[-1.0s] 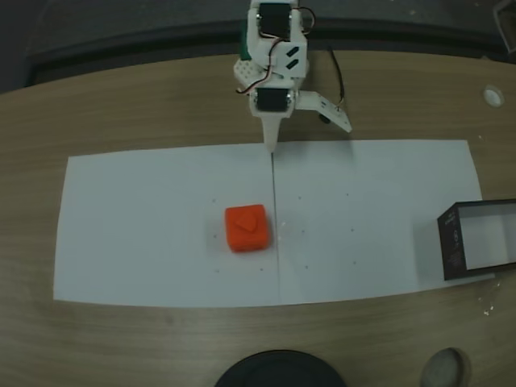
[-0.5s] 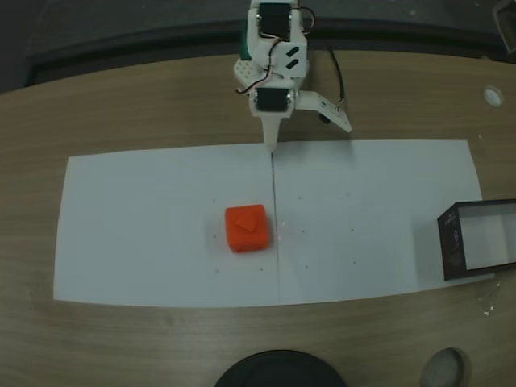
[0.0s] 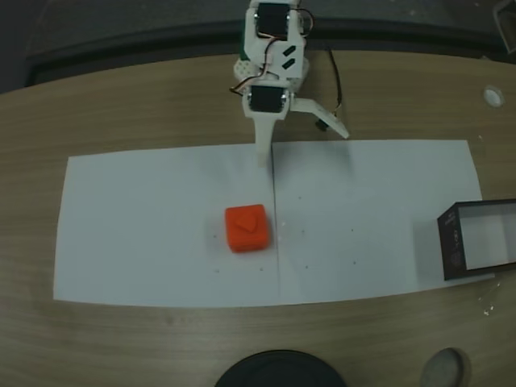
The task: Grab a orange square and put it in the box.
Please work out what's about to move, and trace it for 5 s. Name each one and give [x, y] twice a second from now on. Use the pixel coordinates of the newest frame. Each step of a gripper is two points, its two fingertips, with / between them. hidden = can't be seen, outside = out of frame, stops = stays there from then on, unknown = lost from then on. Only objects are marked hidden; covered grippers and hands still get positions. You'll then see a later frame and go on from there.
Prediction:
orange cube: [247, 228] [247, 228] [247, 228] [286, 229] [325, 231] [402, 221] [511, 202] [512, 203] [514, 205] [510, 210] [498, 220]
gripper: [258, 171]/[259, 170] [272, 158]/[274, 158] [256, 229]/[262, 198] [257, 240]/[262, 216] [256, 251]/[260, 232] [503, 164]/[483, 167] outside outside outside outside outside

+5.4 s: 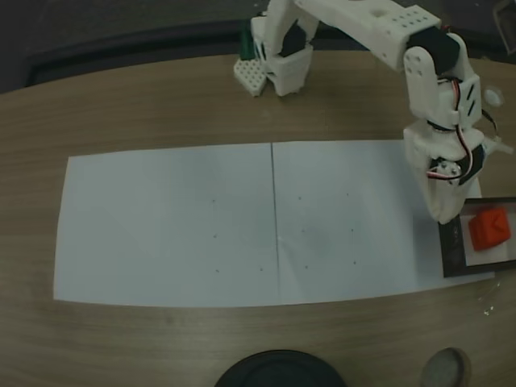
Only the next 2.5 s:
gripper: [482, 235]/[481, 235] outside outside outside [280, 156]/[280, 156] [278, 175]/[278, 175]

